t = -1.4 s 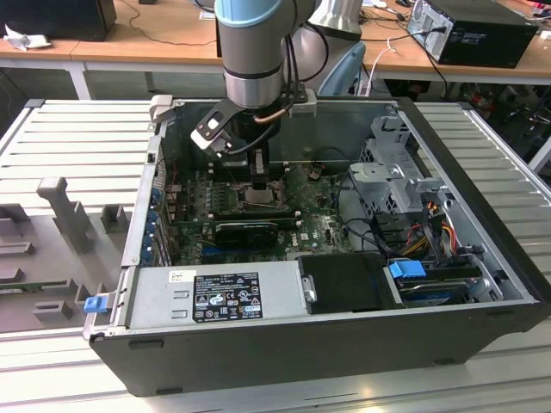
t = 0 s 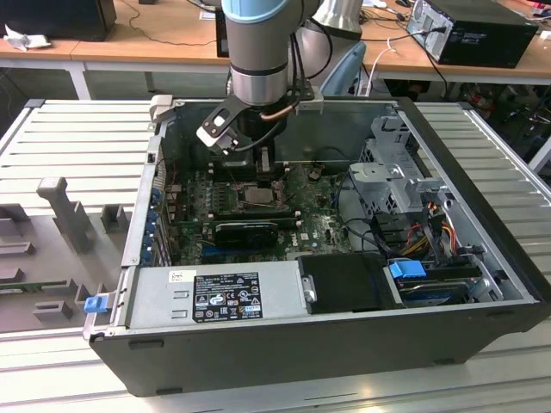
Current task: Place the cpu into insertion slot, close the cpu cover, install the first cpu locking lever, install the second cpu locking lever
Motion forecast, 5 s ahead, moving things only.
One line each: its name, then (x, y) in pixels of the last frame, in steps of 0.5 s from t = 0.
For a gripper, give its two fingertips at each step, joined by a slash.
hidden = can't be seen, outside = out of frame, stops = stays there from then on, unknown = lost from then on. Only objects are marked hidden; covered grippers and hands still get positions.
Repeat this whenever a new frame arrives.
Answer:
metal cpu cover: (282, 186) (282, 186) (282, 186) (282, 186) (282, 186) (282, 186) (282, 186) (279, 187) (272, 189) (266, 192) (259, 194)
cpu locking lever: (294, 194) (294, 194) (294, 194) (294, 194) (294, 194) (294, 194) (294, 194) (291, 193) (286, 191) (281, 190) (275, 188)
gripper: (266, 189)/(266, 188) (268, 174)/(268, 173) (276, 171)/(276, 171) (287, 172)/(287, 172) (293, 172)/(293, 172) (302, 173)/(302, 172) (314, 173)/(314, 173) (309, 179)/(309, 179) (295, 179)/(295, 179) (286, 181)/(286, 180) (281, 183)/(281, 183)

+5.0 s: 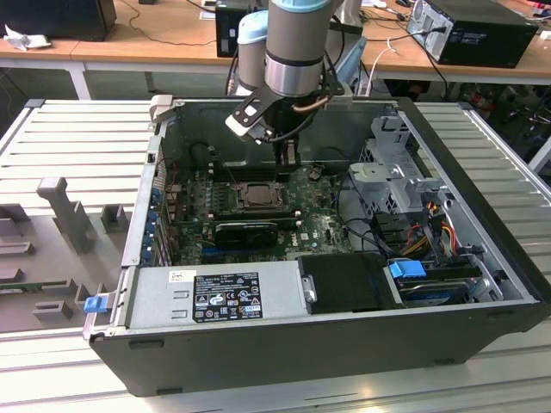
cpu locking lever: (275, 188) (270, 194) (264, 200) (261, 204) stops
gripper: (281, 183)/(281, 183) (271, 187)/(271, 187) (263, 188)/(263, 188) (261, 188)/(261, 188) (258, 188)/(258, 188) (258, 184)/(258, 184) (259, 176)/(258, 176) (259, 168)/(259, 168) stops

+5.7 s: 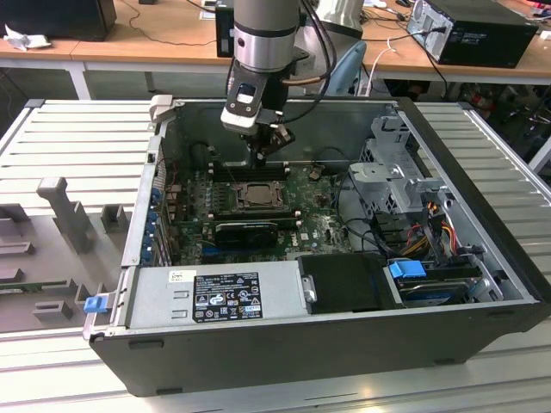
gripper: (257, 169)/(257, 169) (257, 169)/(257, 169) (257, 170)/(257, 169) (257, 170)/(257, 170) (257, 170)/(257, 170) (257, 170)/(257, 170) (257, 170)/(256, 170) (257, 171)/(256, 171) (256, 171)/(255, 171) (239, 171)/(239, 171) (220, 172)/(219, 172)

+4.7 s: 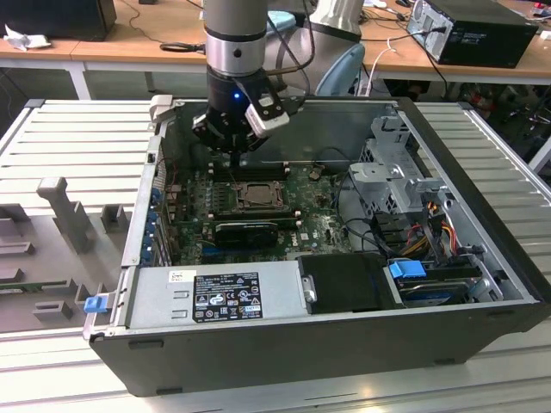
cpu locking lever: (229, 173) (229, 173) (229, 173) (232, 172) (235, 172) (238, 172) (254, 175) stops
gripper: (233, 171)/(233, 171) (214, 172)/(214, 172) (213, 169)/(212, 169) (213, 164)/(213, 164) (219, 163)/(218, 163) (230, 163)/(230, 163) (246, 163)/(246, 163) (256, 163)/(256, 163) (258, 167)/(258, 167) (261, 169)/(261, 169) (262, 171)/(261, 171)

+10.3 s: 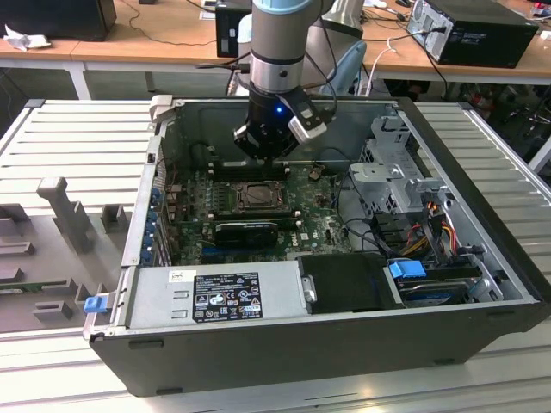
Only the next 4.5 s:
gripper: (266, 175)/(266, 175) (267, 176)/(266, 176) (267, 174)/(267, 174) (268, 167)/(268, 167) (270, 179)/(270, 179) (271, 186)/(271, 187) (271, 193)/(271, 193) (271, 194)/(270, 194) (269, 200)/(269, 200) (268, 201)/(267, 201)

